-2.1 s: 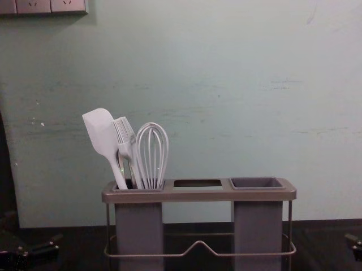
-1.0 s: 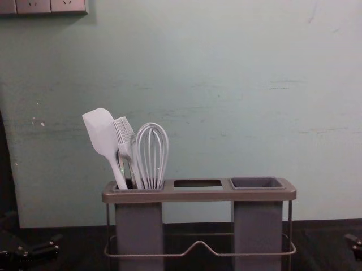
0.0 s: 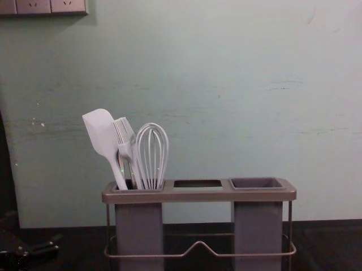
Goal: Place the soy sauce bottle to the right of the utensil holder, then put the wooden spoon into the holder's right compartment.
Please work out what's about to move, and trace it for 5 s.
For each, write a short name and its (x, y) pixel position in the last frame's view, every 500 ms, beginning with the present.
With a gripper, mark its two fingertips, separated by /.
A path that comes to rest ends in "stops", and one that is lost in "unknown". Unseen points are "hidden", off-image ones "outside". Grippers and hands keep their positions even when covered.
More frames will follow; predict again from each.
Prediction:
right gripper: outside outside outside outside outside outside (347, 246)/(361, 230) (354, 239)/(361, 224) outside outside outside

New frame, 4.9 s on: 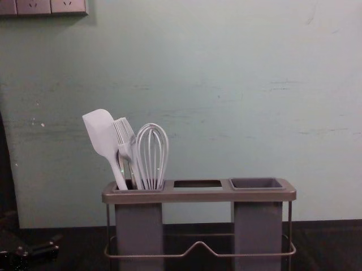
soy sauce bottle with red cap: hidden (361, 243) (351, 227) (338, 224) (328, 223) (322, 224) (319, 225) (318, 229) stops
right gripper: outside (361, 182)/(361, 178) (335, 183)/(360, 175) (319, 179)/(344, 171) (308, 178)/(333, 171) (303, 179)/(327, 172) (299, 180)/(324, 174) (295, 175)/(317, 166) (296, 159)/(330, 146) (291, 198)/(329, 176) (282, 259)/(321, 235)

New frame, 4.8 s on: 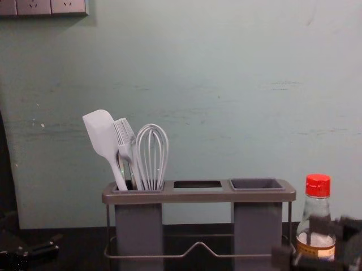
right gripper: (276, 257)/(313, 224) (291, 261)/(332, 252) outside outside outside outside outside outside outside outside outside

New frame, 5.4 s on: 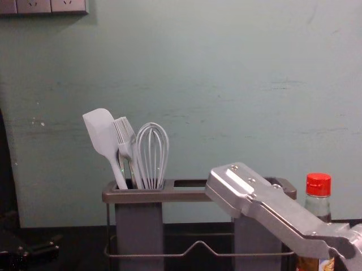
wooden spoon: hidden hidden hidden hidden (295, 248) (302, 241) (309, 232) (328, 172) (323, 101) (284, 74) (254, 77)
right gripper: outside outside outside outside (256, 265)/(305, 219) (263, 252)/(312, 207) (269, 238)/(318, 195) (283, 158)/(341, 120) (278, 63)/(337, 33) (244, 37)/(296, 9) (214, 48)/(261, 17)

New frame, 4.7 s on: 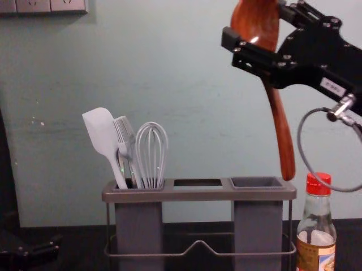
wooden spoon: (267, 70) (245, 81) (244, 111) (243, 140) (243, 164) (243, 178) (243, 183) stops
right gripper: (227, 38)/(278, 10) (206, 54)/(249, 21) (207, 85)/(248, 52) (207, 115)/(247, 83) (210, 134)/(251, 101) (217, 134)/(260, 101) (223, 122)/(270, 89) (249, 138)/(300, 104) (285, 182)/(339, 151) (306, 216)/(359, 187) (318, 207)/(361, 182)

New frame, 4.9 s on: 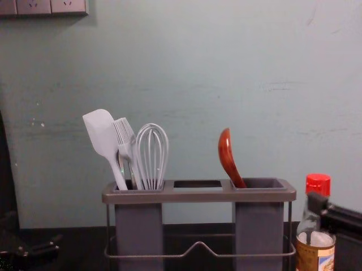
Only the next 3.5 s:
right gripper: (312, 201)/(361, 176) (345, 229)/(361, 206) (342, 221)/(361, 200) (333, 215)/(361, 196) (324, 209)/(361, 191) (320, 206)/(361, 189) stops

